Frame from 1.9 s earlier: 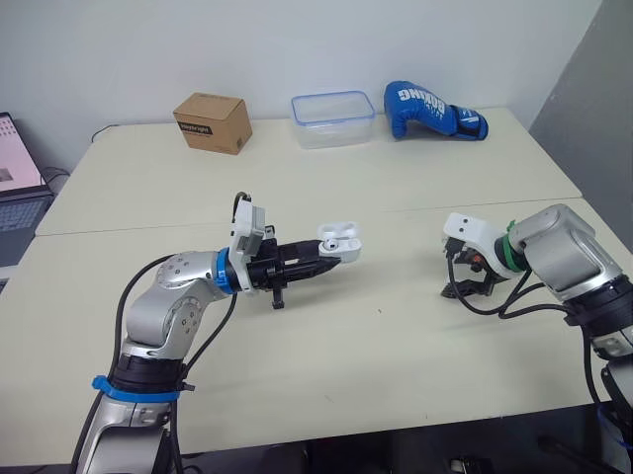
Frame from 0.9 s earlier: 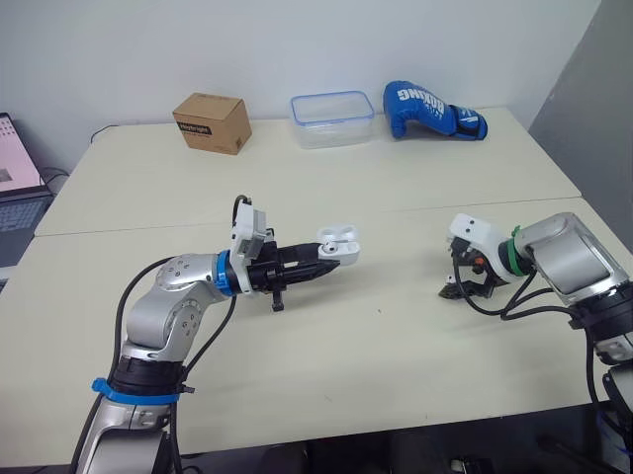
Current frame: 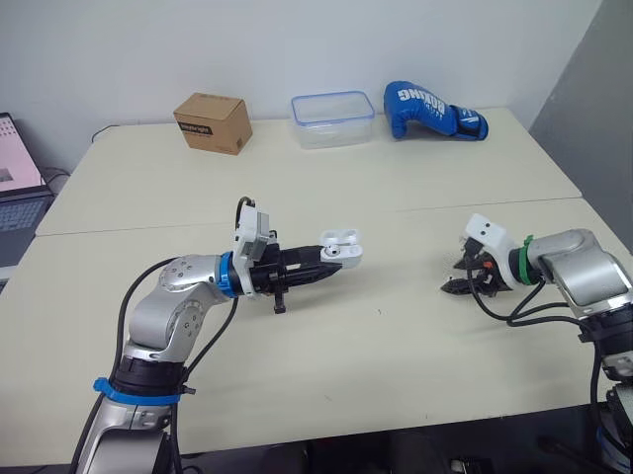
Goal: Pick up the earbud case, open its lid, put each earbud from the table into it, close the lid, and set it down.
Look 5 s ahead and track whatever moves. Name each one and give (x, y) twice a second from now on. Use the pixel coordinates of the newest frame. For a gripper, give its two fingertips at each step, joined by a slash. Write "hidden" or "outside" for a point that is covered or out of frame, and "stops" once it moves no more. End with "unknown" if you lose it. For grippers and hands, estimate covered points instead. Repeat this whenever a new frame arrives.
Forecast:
white earbud: (451, 280) (451, 280) (451, 280) (450, 310) (452, 306) (452, 307) hidden hidden hidden hidden hidden
right gripper: (440, 288)/(453, 267) (443, 291)/(454, 271) (446, 285)/(450, 279) (447, 316)/(447, 306) (450, 315)/(448, 300) (450, 316)/(449, 298) (450, 315)/(447, 297) (451, 315)/(448, 298) (450, 318)/(446, 299) (449, 320)/(445, 301) (449, 317)/(447, 309)

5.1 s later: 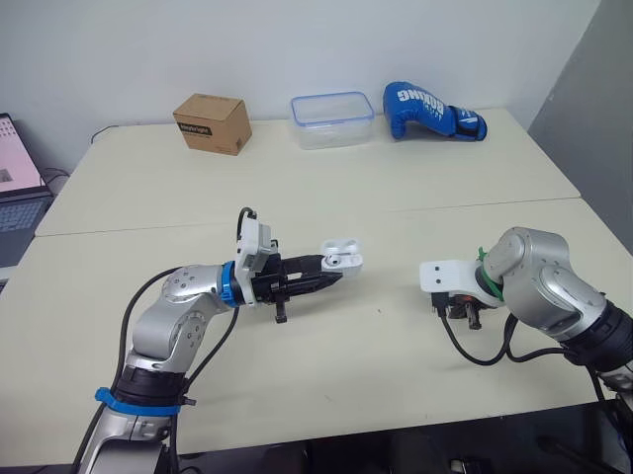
white earbud case: (342, 258) (341, 257) (337, 251) (339, 245) (340, 243) (344, 238) (346, 237) (345, 235) (343, 236) stops
white earbud: hidden hidden (414, 263) (374, 223) (362, 207) (353, 216) (356, 223) (355, 223) (353, 227) (351, 231) (349, 235)
white earbud: (334, 260) (333, 259) (329, 254) (330, 246) (332, 244) (336, 238) (338, 237) (337, 235) (335, 236) stops
left gripper: (343, 275)/(337, 258) (342, 273)/(336, 257) (339, 267)/(333, 252) (340, 259)/(334, 245) (342, 256)/(336, 243) (346, 252)/(340, 238) (349, 251)/(342, 237) (348, 249)/(341, 235) (346, 250)/(339, 236) (344, 251)/(337, 236) (341, 253)/(334, 237)
right gripper: (449, 316)/(447, 310) (443, 309)/(442, 302) (408, 269)/(413, 259) (366, 227)/(373, 219) (353, 210)/(361, 202) (344, 219)/(352, 211) (348, 226)/(355, 218) (347, 226)/(354, 217) (353, 219)/(359, 212) (360, 212)/(363, 206) (366, 204)/(368, 200)

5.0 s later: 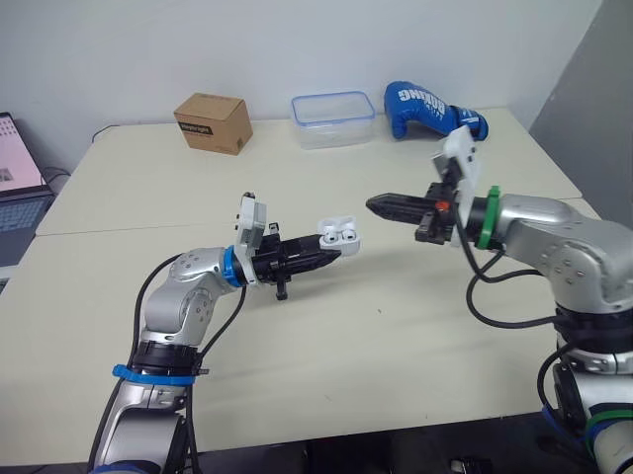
white earbud case: (338, 237) (339, 243) (340, 244) (340, 244) (339, 244) (334, 249) (331, 252) (339, 273) (335, 271) (330, 270) (326, 270)
left gripper: (341, 253)/(334, 237) (341, 260)/(335, 244) (342, 261)/(335, 245) (342, 260)/(335, 244) (341, 258)/(334, 243) (336, 260)/(330, 244) (333, 260)/(328, 247) (341, 277)/(334, 270) (320, 280)/(310, 271) (298, 282)/(285, 272) (281, 284)/(265, 274)
right gripper: (366, 204)/(368, 200) (345, 222)/(347, 216) (340, 230)/(342, 224) (341, 231)/(343, 225) (341, 231)/(343, 225) (342, 228)/(343, 224) (374, 230)/(375, 226) (381, 253)/(382, 249) (385, 258)/(386, 254) (389, 264)/(390, 260) (392, 269)/(393, 265)

